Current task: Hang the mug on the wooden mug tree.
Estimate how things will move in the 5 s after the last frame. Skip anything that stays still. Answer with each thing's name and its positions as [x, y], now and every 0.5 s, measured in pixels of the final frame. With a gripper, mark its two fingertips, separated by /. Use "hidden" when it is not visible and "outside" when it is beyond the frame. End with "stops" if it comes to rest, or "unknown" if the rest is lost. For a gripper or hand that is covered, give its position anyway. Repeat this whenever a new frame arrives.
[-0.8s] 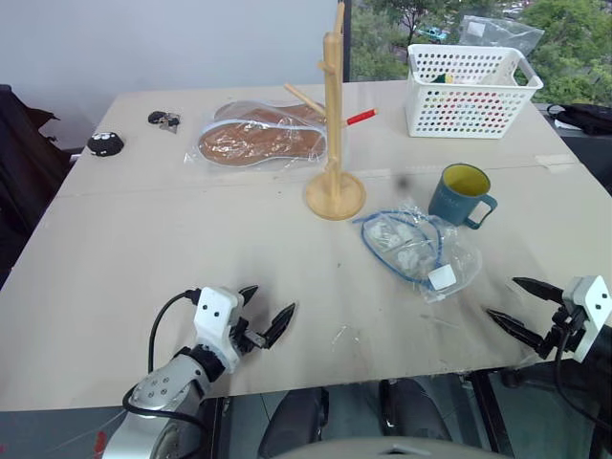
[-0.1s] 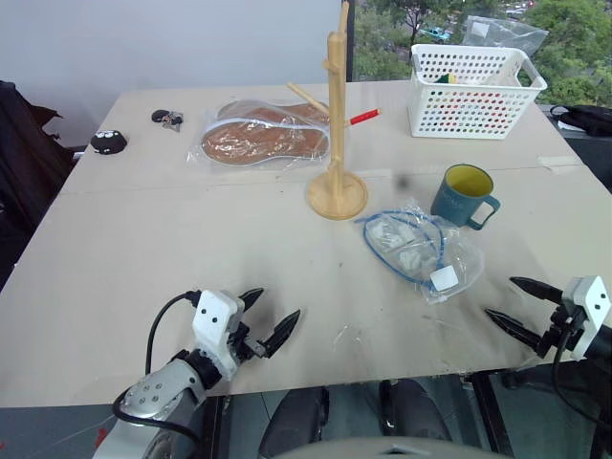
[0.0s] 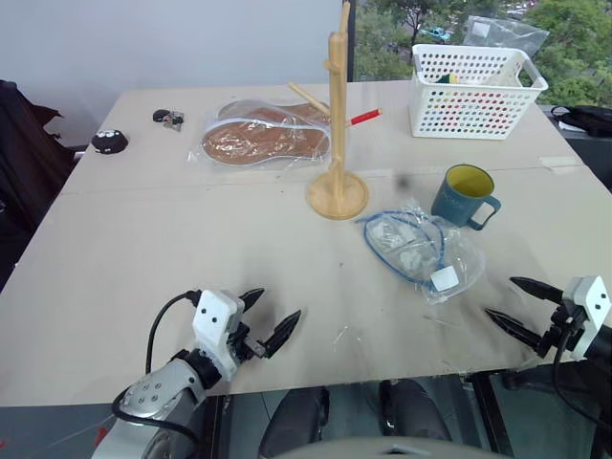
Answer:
teal mug with yellow interior: [465, 196] [465, 196] [465, 196] [465, 196] [465, 196] [465, 196] [465, 196] [465, 196] [463, 195] [457, 193] [426, 171]
clear plastic bag with blue cable: [421, 251] [421, 251] [419, 257] [422, 270] [502, 271] [584, 250] [585, 254] [587, 257] [587, 258] [587, 258] hidden
left gripper: [265, 289]/[301, 310] [285, 266]/[316, 297] [301, 265]/[327, 305] [309, 263]/[332, 307] [361, 245]/[381, 293] [398, 229]/[418, 278] [390, 217]/[414, 262] [382, 206]/[410, 245] [383, 205]/[413, 243] [369, 191]/[405, 225] [331, 175]/[377, 201]
right gripper: [484, 308]/[509, 278] [451, 251]/[475, 232] [424, 252]/[435, 246] [428, 264]/[433, 261] [519, 267]/[524, 264] [595, 245]/[602, 242] [542, 235]/[564, 233] [488, 225]/[526, 224] [479, 216]/[498, 212] [478, 198]/[489, 192] [443, 157]/[449, 151]

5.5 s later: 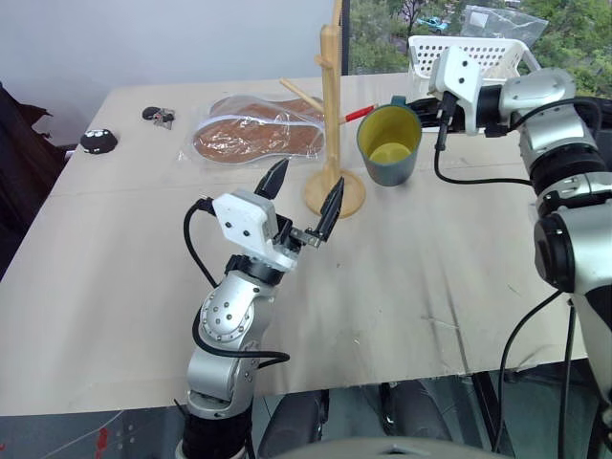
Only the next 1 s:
teal mug with yellow interior: [389, 143] [364, 149] [354, 151]
left gripper: [288, 159]/[343, 177] [290, 161]/[345, 181] [283, 206]/[330, 227]
right gripper: [399, 109]/[402, 105] [367, 115]/[372, 90] [413, 160]/[428, 126]

